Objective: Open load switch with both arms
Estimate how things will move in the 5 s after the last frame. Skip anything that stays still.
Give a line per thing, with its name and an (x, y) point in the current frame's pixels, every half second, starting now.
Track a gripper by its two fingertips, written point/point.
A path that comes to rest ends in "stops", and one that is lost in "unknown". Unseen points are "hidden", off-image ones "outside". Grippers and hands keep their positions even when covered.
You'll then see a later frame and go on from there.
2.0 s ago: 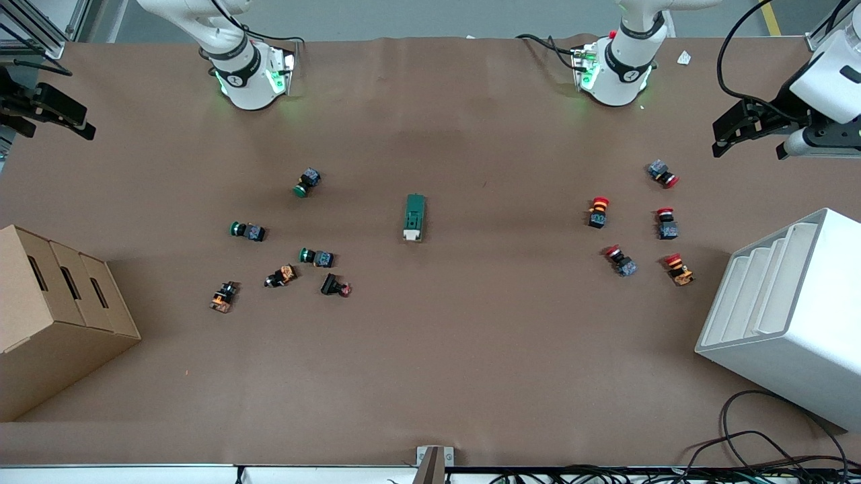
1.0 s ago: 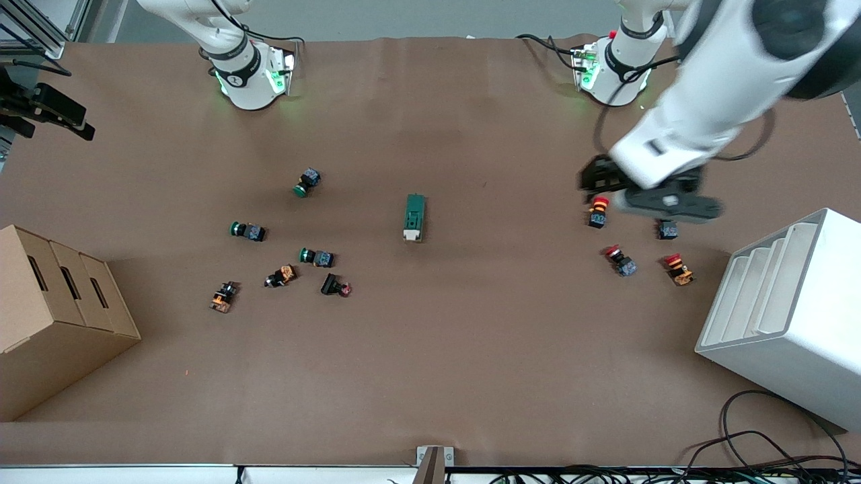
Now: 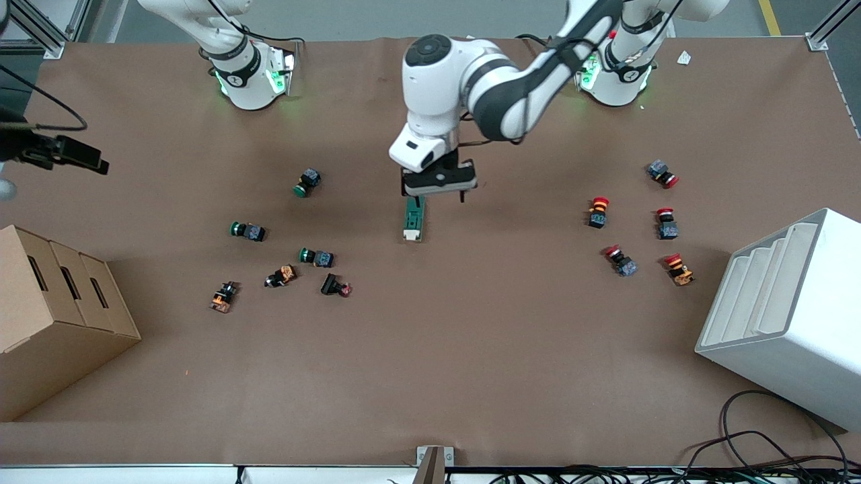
robot's left gripper: (418, 204)/(459, 199) (403, 195)/(439, 190) (400, 200)/(433, 198) stops
robot's right gripper: (56, 166)/(107, 170) (132, 201)/(177, 213) (216, 220)/(253, 240) (289, 223)/(320, 249) (340, 226)/(364, 254) (377, 216)/(393, 248) (390, 214)/(399, 247) (404, 203)/(412, 237) (403, 189)/(413, 223) (406, 173)/(417, 206) (405, 170)/(415, 203)

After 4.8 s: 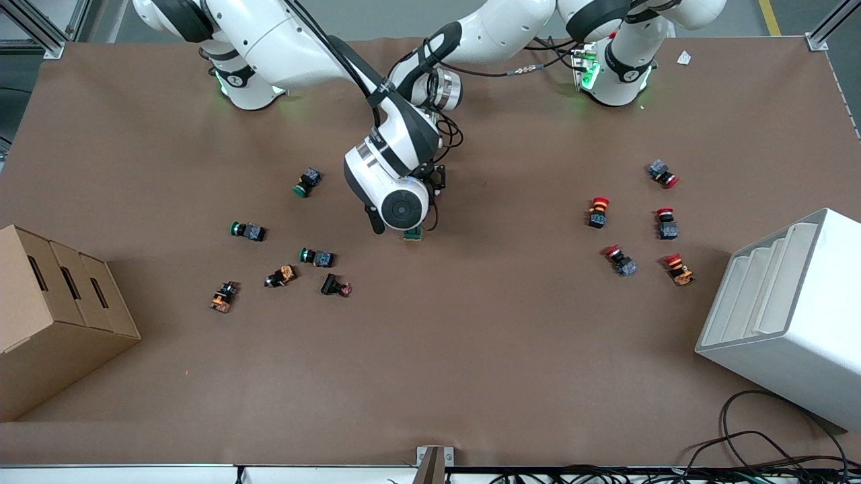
robot's left gripper: (400, 202)/(431, 205) (400, 202)/(431, 205) (400, 202)/(431, 204) (395, 193)/(427, 192) (389, 198)/(424, 193) (401, 221)/(439, 210) (473, 251)/(520, 238) (558, 256)/(614, 248) (654, 222)/(716, 221) (701, 178)/(759, 176) (700, 145)/(758, 145)
robot's right gripper: (406, 170)/(417, 203) (404, 171)/(414, 203) (359, 201)/(380, 230) (263, 245)/(299, 264) (151, 263)/(194, 268) (107, 241)/(155, 246) (98, 235)/(146, 241) (96, 231)/(145, 237) (95, 229)/(144, 234) (91, 222)/(141, 228) (77, 218)/(129, 224)

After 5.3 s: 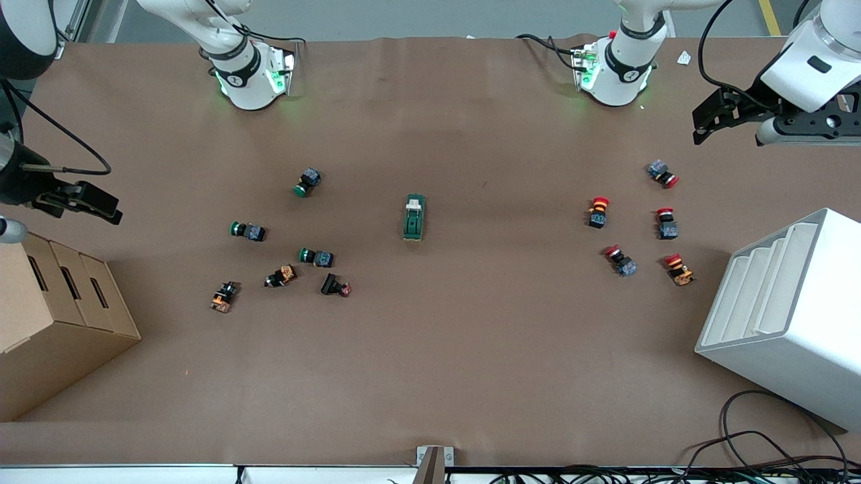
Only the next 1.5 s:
robot's right gripper: (64, 213)/(118, 219) (72, 197)/(125, 203) (69, 172)/(122, 178) (65, 148)/(119, 154)

